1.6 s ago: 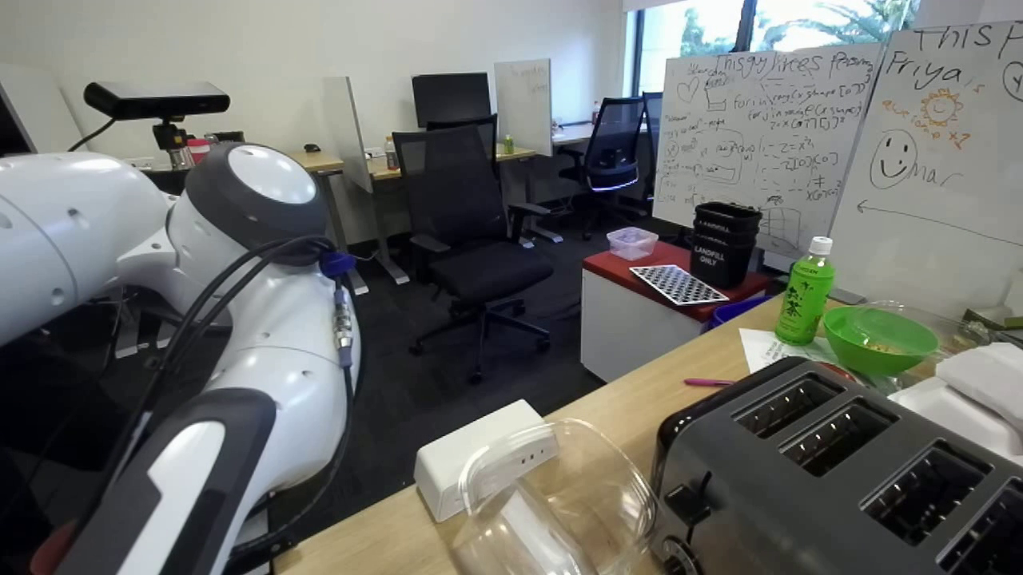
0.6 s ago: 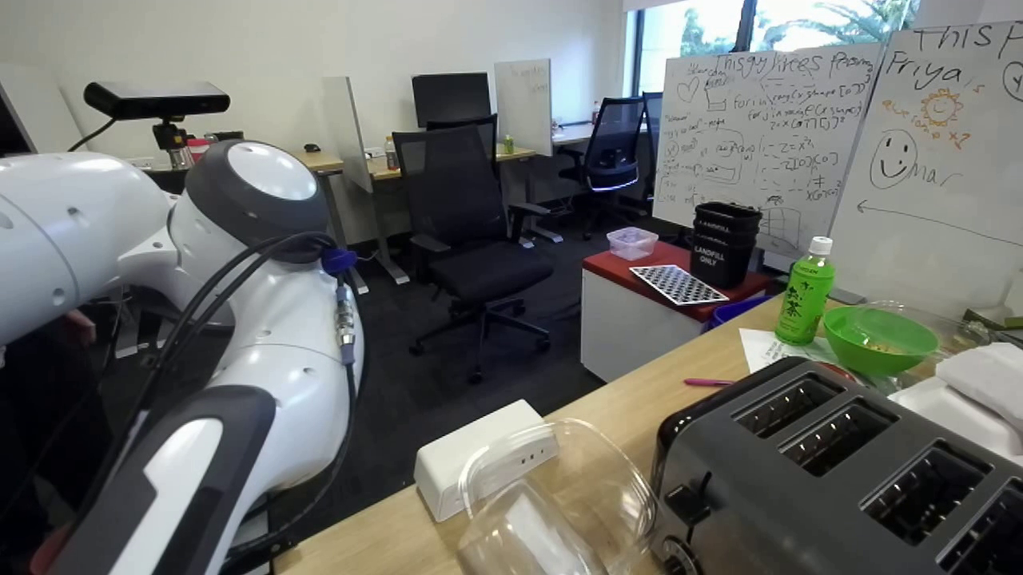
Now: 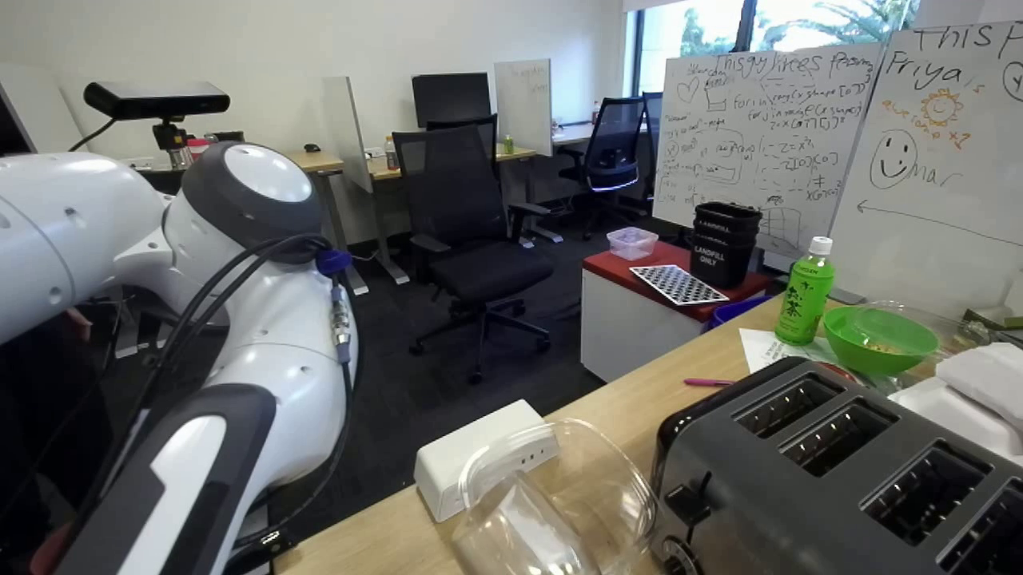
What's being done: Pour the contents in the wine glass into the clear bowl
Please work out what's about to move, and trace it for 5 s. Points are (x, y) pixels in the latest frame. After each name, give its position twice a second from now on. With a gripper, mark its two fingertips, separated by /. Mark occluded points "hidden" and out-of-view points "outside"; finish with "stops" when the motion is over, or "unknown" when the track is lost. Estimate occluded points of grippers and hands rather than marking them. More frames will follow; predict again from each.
clear wine glass: (540, 554) (557, 547) (571, 536) (565, 509) (559, 481) (556, 466) (556, 466) (556, 466) (556, 466) (556, 466) (565, 472)
pile of tan nuts: hidden hidden (582, 556) (563, 519) (543, 483) (532, 463) stops
gripper: outside outside outside (726, 542)/(733, 534) (682, 477)/(687, 467) (665, 468)/(669, 458) stops

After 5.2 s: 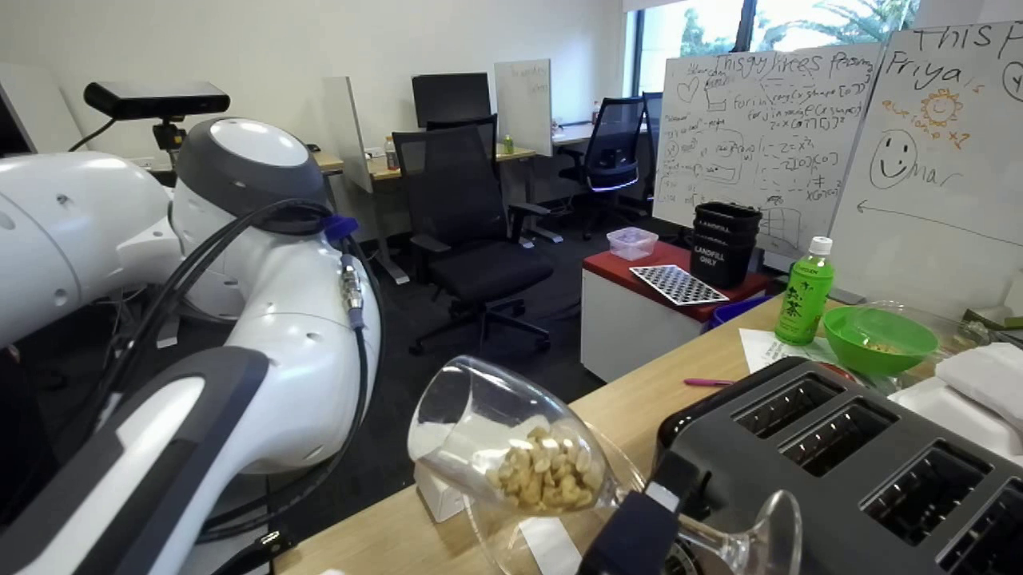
clear wine glass: (572, 476) (629, 480) (670, 457) (695, 440) (687, 441) (660, 396) (685, 418) (688, 486) (699, 527) (661, 551) (607, 564)
pile of tan nuts: (545, 470) (601, 471) (622, 436) (628, 413) (607, 420) (571, 436) (554, 503) (547, 526) stops
gripper: (678, 479)/(682, 469) (724, 508)/(729, 498) (792, 475)/(796, 462) (775, 449)/(771, 433) (739, 419)/(728, 402) (695, 358)/(678, 341) (712, 359)/(693, 342) (802, 508)/(790, 488) outside outside outside

